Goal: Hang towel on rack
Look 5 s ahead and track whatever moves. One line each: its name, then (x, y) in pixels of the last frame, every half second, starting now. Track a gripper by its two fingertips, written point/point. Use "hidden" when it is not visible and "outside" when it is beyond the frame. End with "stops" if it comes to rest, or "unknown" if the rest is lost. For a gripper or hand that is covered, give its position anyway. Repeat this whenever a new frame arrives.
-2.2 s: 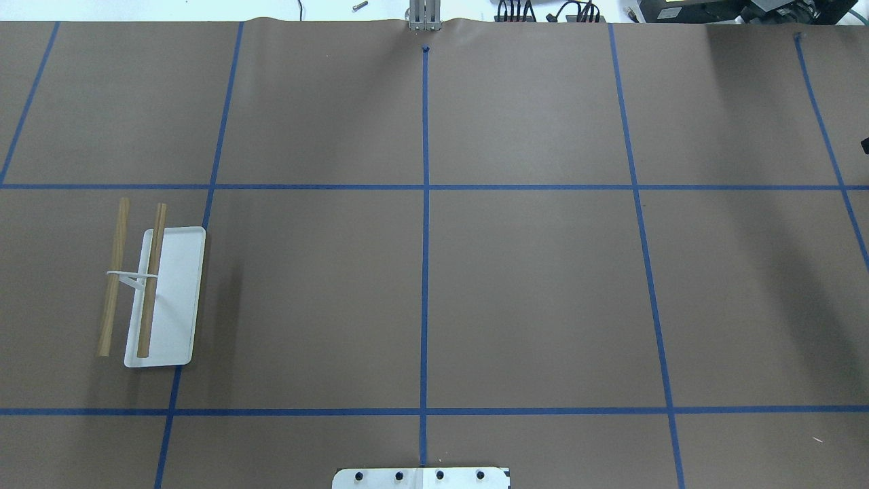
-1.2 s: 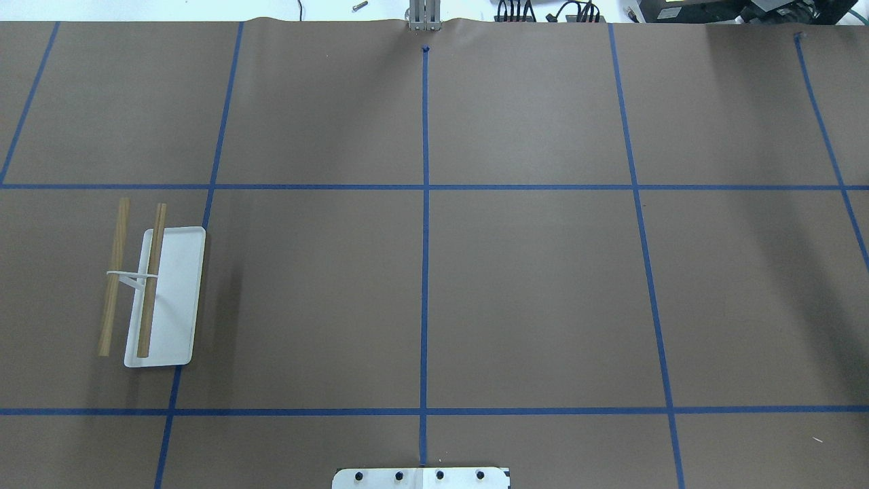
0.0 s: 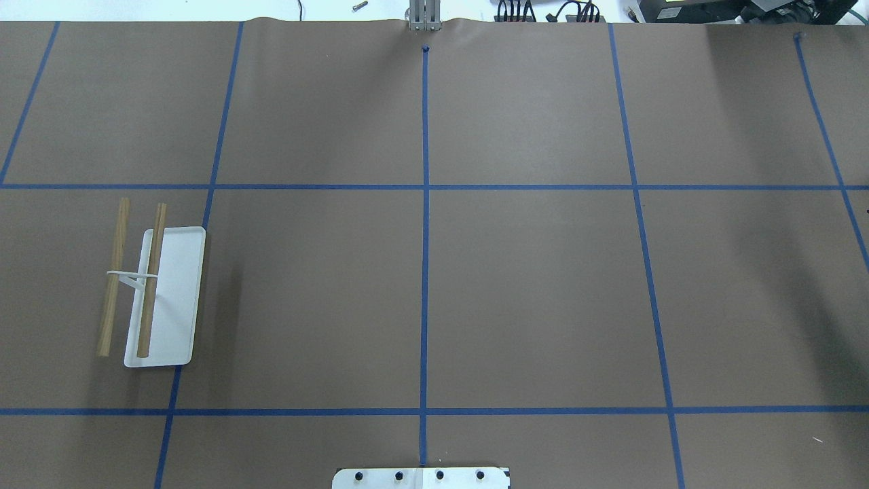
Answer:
blue towel: hidden hidden hidden hidden hidden hidden (864, 171) (821, 158) (769, 145) (700, 140) (632, 135)
robot's left gripper: outside outside outside outside outside outside outside outside/(42, 185) (57, 169)/(111, 155) (131, 147)/(182, 120) (218, 156)/(267, 117)
robot's right gripper: outside outside outside outside outside outside outside outside (832, 104)/(834, 105) (758, 108)/(760, 109) (679, 94)/(680, 95)

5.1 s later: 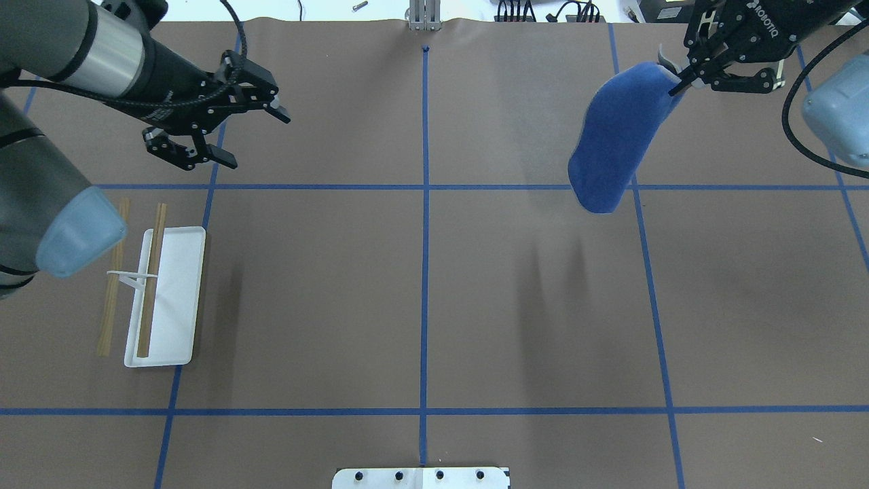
blue towel: (618, 134) (585, 116) (544, 101) (488, 78) (483, 71) (478, 66) (475, 63) stops
robot's left gripper: (237, 160)/(286, 119) (325, 180)/(365, 126) (386, 182)/(411, 117) (415, 168)/(427, 102) (422, 151)/(422, 84) (424, 135)/(414, 69) (428, 139)/(417, 74) (436, 152)/(425, 88) (440, 158)/(429, 93) (443, 149)/(432, 99) (431, 126)/(431, 123)
robot's right gripper: (670, 89)/(671, 90) (631, 61)/(631, 62) (562, 43)/(562, 44) (504, 20)/(503, 22) (494, 6)/(494, 7) outside/(491, 1) outside outside outside stops

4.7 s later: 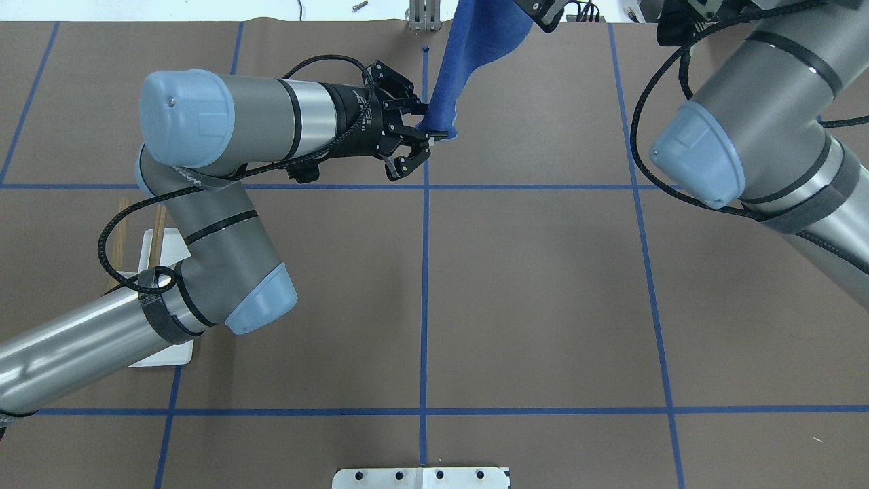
blue towel: (474, 54) (470, 68) (421, 141) (397, 151) (340, 165) (298, 195) (241, 222) (202, 244) (163, 255) (134, 256) (124, 257)
robot's left gripper: (442, 139)/(434, 107) (428, 126)/(428, 124) (419, 123)/(419, 122) (367, 122)/(367, 121) (304, 125)/(305, 125) (288, 149)/(289, 150) (209, 177)/(211, 177) (179, 216)/(180, 216) (126, 224)/(127, 224) (74, 223)/(75, 223) (61, 230)/(62, 230)
robot's right gripper: outside outside outside/(501, 32) outside/(519, 53) (532, 1)/(541, 85) (538, 30)/(560, 104) (536, 36)/(557, 109) (536, 31)/(556, 104) (545, 24)/(563, 98) stops

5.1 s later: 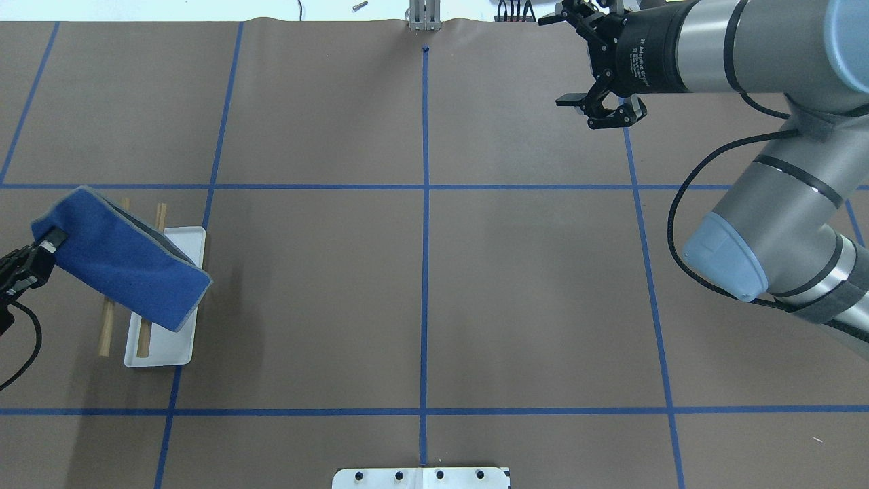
blue towel: (124, 258) (133, 264) (143, 270) stops
robot's left gripper: (60, 231)/(61, 231) (57, 235)/(58, 235) (45, 237)/(60, 235) (29, 244)/(64, 238) (36, 199)/(75, 191) (18, 100)/(68, 90) outside/(5, 66) outside outside outside outside
robot's right gripper: (544, 23)/(560, 95) (543, 23)/(560, 95) (543, 22)/(559, 95) (546, 21)/(563, 94) (588, 38)/(613, 99) (664, 34)/(701, 77) (751, 45)/(797, 67) (834, 85)/outside outside outside outside

